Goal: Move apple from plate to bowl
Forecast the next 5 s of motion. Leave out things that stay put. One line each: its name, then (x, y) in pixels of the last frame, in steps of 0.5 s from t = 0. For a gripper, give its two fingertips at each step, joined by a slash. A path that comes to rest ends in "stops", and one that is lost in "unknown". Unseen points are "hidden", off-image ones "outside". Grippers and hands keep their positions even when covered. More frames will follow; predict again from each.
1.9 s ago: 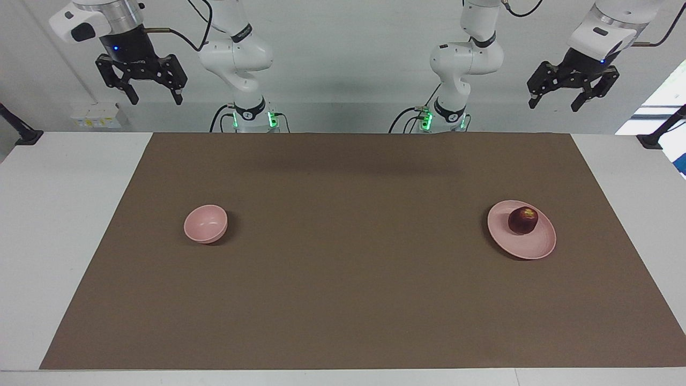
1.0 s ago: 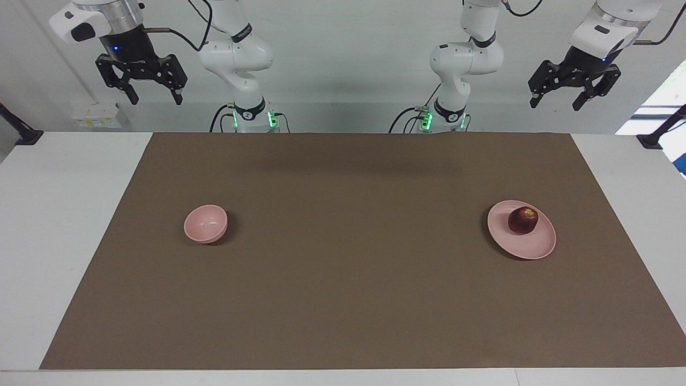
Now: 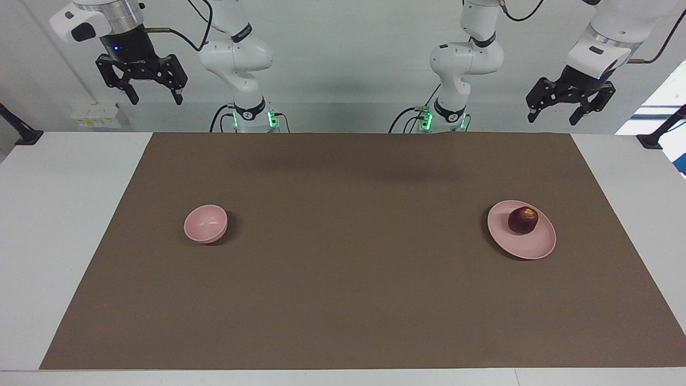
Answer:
dark red apple: (523, 220) (523, 220) (523, 220) (523, 220) (523, 220) (521, 216) (496, 203) (437, 187) (396, 168) (363, 152) (331, 143)
robot's left gripper: (533, 121)/(571, 123) (520, 164)/(556, 166) (522, 192)/(557, 195) (516, 219)/(548, 222) (513, 219)/(542, 222) (514, 218)/(536, 220) (494, 202)/(515, 205) (436, 185)/(454, 190) (387, 160)/(402, 170) (347, 140)/(361, 153) (325, 133)/(338, 148)
robot's right gripper: (138, 101)/(179, 102) (138, 101)/(179, 102) (138, 101)/(179, 102) (138, 101)/(179, 102) (138, 101)/(179, 102) (138, 101)/(179, 102) (137, 97)/(179, 97) (155, 93)/(195, 89) (199, 106)/(229, 103) (234, 115)/(257, 120) (266, 123)/(279, 138)

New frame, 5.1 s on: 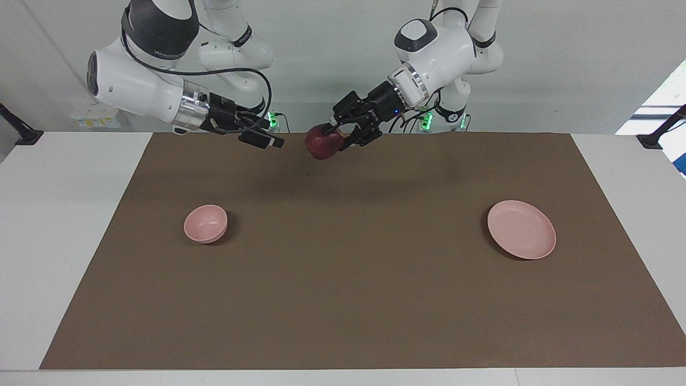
dark red apple: (324, 142) (322, 140) (322, 140) (324, 140) (326, 140) (326, 140) (327, 140) (321, 143) (302, 151) (282, 160) (255, 178)
robot's left gripper: (325, 133)/(338, 148) (323, 132)/(336, 147) (323, 133)/(336, 147) (325, 134)/(337, 148) (325, 134)/(337, 148) (325, 134)/(338, 148) (325, 134)/(338, 148) (328, 132)/(347, 152) (354, 149)/(377, 165) (428, 174)/(457, 179) (490, 175)/(524, 177)
robot's right gripper: (269, 125)/(282, 142) (279, 131)/(288, 151) (300, 139)/(311, 160) (313, 138)/(325, 159) (319, 135)/(332, 155) (322, 136)/(335, 154) (324, 137)/(335, 153) (323, 137)/(334, 154) (298, 147)/(310, 161) (255, 168)/(275, 174) (210, 194)/(235, 193)

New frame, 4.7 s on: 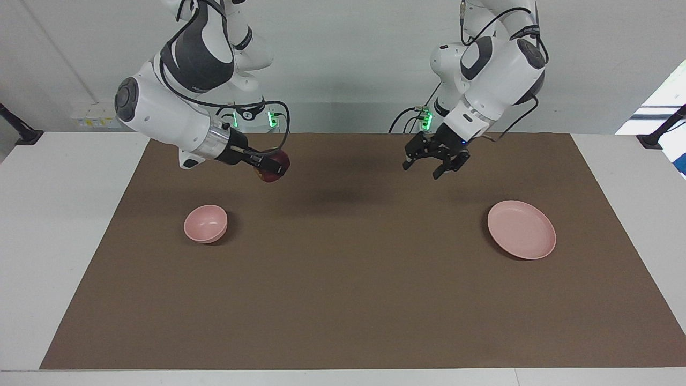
dark red apple: (272, 165) (238, 191) (204, 216) (203, 221) stops
robot's left gripper: (464, 181)/(496, 182) (520, 155)/(558, 157) (531, 127)/(572, 129) (528, 121)/(569, 123) stops
robot's right gripper: (233, 179)/(256, 181) (201, 207)/(227, 204) (193, 219)/(219, 214) (192, 225)/(217, 220) stops

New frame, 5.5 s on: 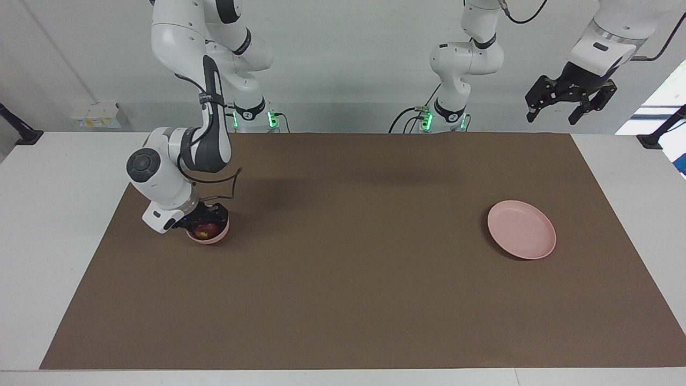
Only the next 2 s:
robot's right gripper: (192, 229)/(221, 224) (190, 225)/(221, 221) (192, 193)/(226, 192) (173, 145)/(210, 145) (163, 115)/(202, 116)

